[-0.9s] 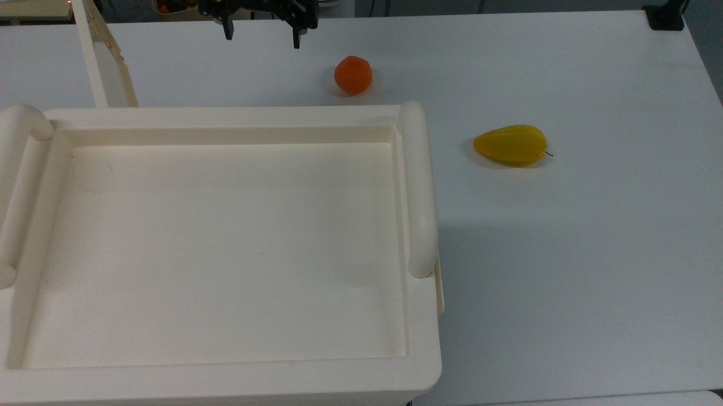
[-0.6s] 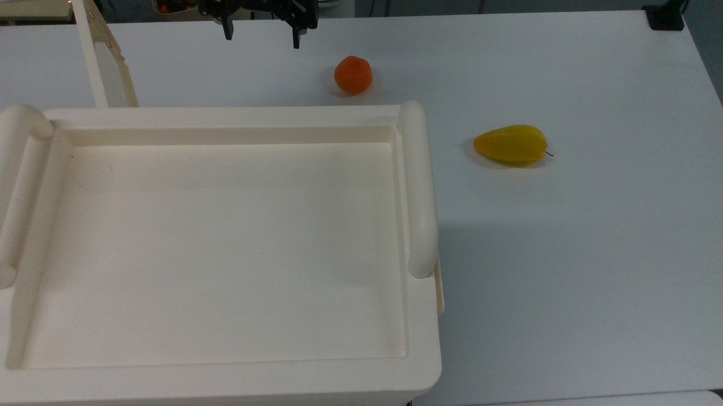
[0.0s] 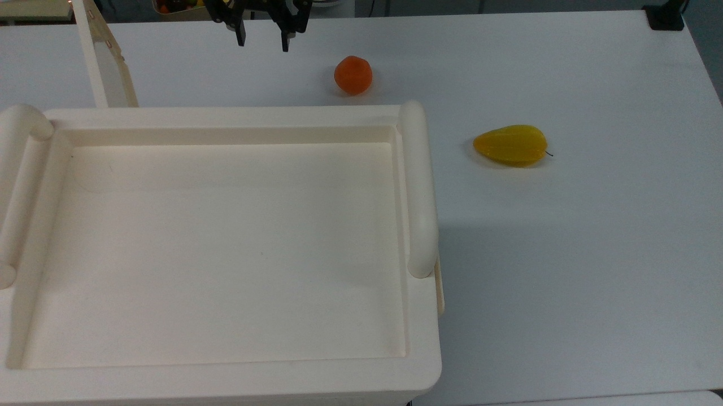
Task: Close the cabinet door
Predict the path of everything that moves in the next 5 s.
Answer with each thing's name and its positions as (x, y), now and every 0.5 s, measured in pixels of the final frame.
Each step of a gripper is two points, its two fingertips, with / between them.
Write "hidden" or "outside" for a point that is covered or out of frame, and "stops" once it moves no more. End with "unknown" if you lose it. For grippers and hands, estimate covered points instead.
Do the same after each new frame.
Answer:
cream cabinet door: (114, 81) (114, 81) (114, 81) (114, 81) (114, 81) (114, 81) (166, 85) (230, 109) hidden hidden hidden
gripper: (243, 44)/(287, 48) (265, 49)/(265, 49) (245, 39)/(245, 39) (154, 7)/(155, 7) (44, 4)/(44, 4) (52, 38)/(53, 39) (104, 57)/(105, 57) (188, 97)/(188, 97) (193, 137)/(193, 137) (219, 136)/(219, 136) (255, 69)/(256, 69)

